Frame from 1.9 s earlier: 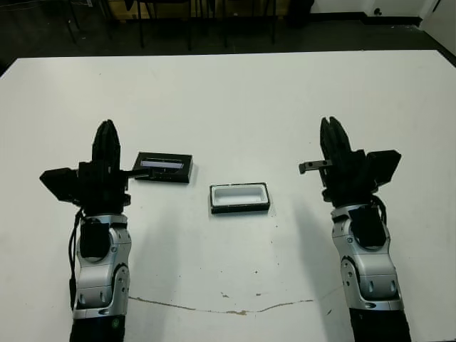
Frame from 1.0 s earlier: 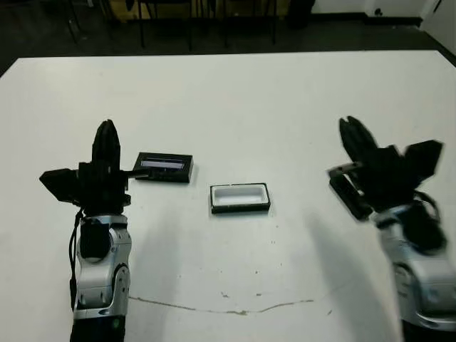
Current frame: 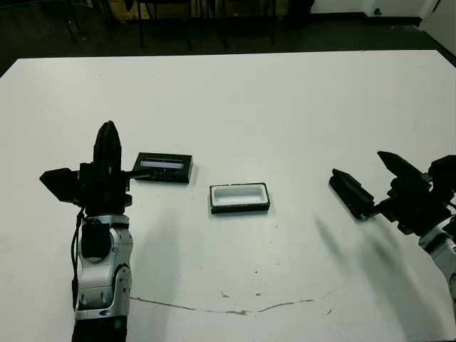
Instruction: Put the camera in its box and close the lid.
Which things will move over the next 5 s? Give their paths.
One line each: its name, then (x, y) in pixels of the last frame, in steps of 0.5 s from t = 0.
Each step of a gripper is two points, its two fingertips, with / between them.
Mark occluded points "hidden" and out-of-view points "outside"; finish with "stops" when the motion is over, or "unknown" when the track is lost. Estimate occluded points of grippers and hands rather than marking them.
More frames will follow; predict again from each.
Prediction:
right gripper: (333, 169)/(378, 152) (333, 180)/(380, 166) (328, 192)/(375, 180) (331, 195)/(372, 185) (333, 198)/(368, 191) (340, 199)/(356, 195) (350, 199)/(357, 196) (351, 172)/(365, 169) (332, 183)/(366, 172) (323, 195)/(365, 185) (329, 200)/(362, 192)

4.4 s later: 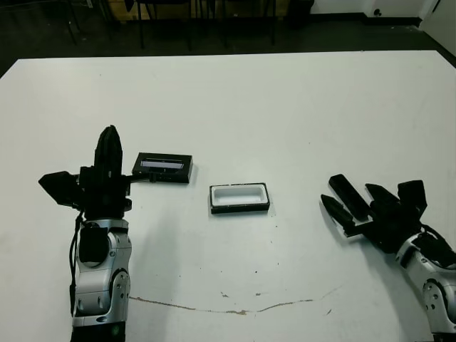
small black camera: (350, 197) (349, 197) (348, 197) (347, 197) (361, 180) (328, 112) (300, 135) (271, 157) (253, 174) (251, 182) (249, 187)
left gripper: (108, 127)/(113, 125) (108, 127)/(112, 126) (107, 128)/(112, 126) (107, 128)/(111, 127) (107, 128)/(111, 127) (108, 131)/(113, 130) (110, 131)/(114, 130) (111, 132)/(115, 130) (112, 132)/(116, 130) stops
right gripper: (321, 194)/(366, 184) (328, 199)/(362, 191) (334, 204)/(359, 198) (340, 208)/(356, 204) (353, 194)/(374, 191) (326, 132)/(343, 121) (303, 150)/(314, 137) (281, 169)/(285, 152) (267, 182)/(266, 165) (264, 188)/(262, 171) (263, 192)/(259, 174)

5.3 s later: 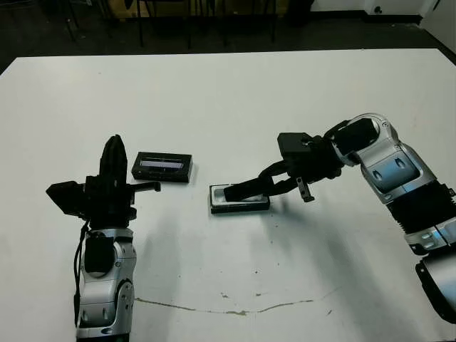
small black camera: (248, 189) (243, 191) (238, 193) stops
right gripper: (262, 194)/(258, 176) (257, 197)/(253, 179) (252, 199)/(248, 182) (252, 199)/(248, 180) (254, 187)/(249, 157) (251, 168)/(263, 122) (254, 137)/(279, 110) (251, 145)/(260, 133) (253, 169)/(258, 161) (262, 184)/(265, 178) (269, 186)/(272, 181)

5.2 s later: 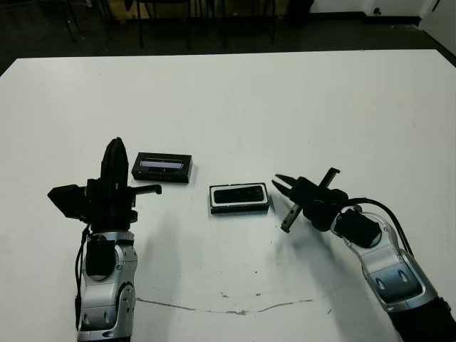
left gripper: (115, 139)/(120, 138) (116, 139)/(121, 138) (118, 139)/(122, 138) (119, 139)/(124, 138) (112, 130)/(117, 129) (114, 70)/(120, 74) (132, 91)/(136, 94) (149, 128)/(152, 127) (149, 137)/(152, 135) (154, 147)/(157, 145) (158, 153)/(160, 150)
right gripper: (271, 180)/(275, 175) (259, 174)/(264, 169) (250, 177)/(255, 173) (249, 188)/(254, 183) (273, 170)/(278, 166) (316, 137)/(323, 134) (321, 131)/(327, 128) (313, 134)/(320, 130) (308, 142)/(314, 138) (307, 147)/(313, 143) (307, 150)/(313, 146)

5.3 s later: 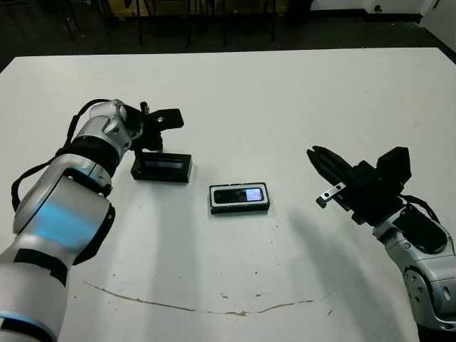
black box lid: (162, 167) (160, 172) (163, 179) (163, 186) (164, 190) (166, 195) (167, 199) stops
left gripper: (158, 155)/(160, 152) (146, 163)/(148, 160) (152, 171)/(155, 169) (146, 179)/(149, 176) (141, 189)/(144, 186) (140, 198)/(142, 195) (113, 194)/(116, 191) (96, 156)/(101, 157) (109, 140)/(122, 149) (127, 151)/(150, 169) (145, 162)/(178, 190)

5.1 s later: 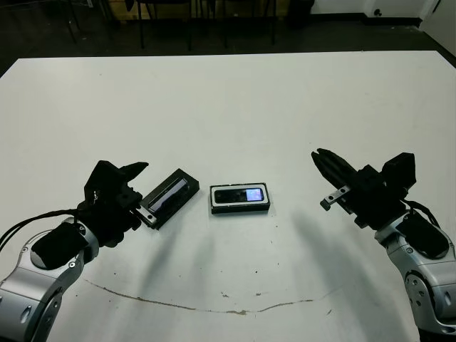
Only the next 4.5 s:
black box lid: (167, 199) (167, 199) (167, 199) (167, 199) (167, 199) (167, 199) (163, 193) (161, 188) (164, 183) (168, 176)
left gripper: (148, 164)/(184, 194) (147, 169)/(184, 200) (145, 174)/(184, 204) (144, 175)/(182, 206) (145, 179)/(185, 206) (144, 186)/(182, 212) (133, 183)/(173, 206) (136, 184)/(168, 200) (140, 181)/(169, 197) (143, 177)/(170, 194)

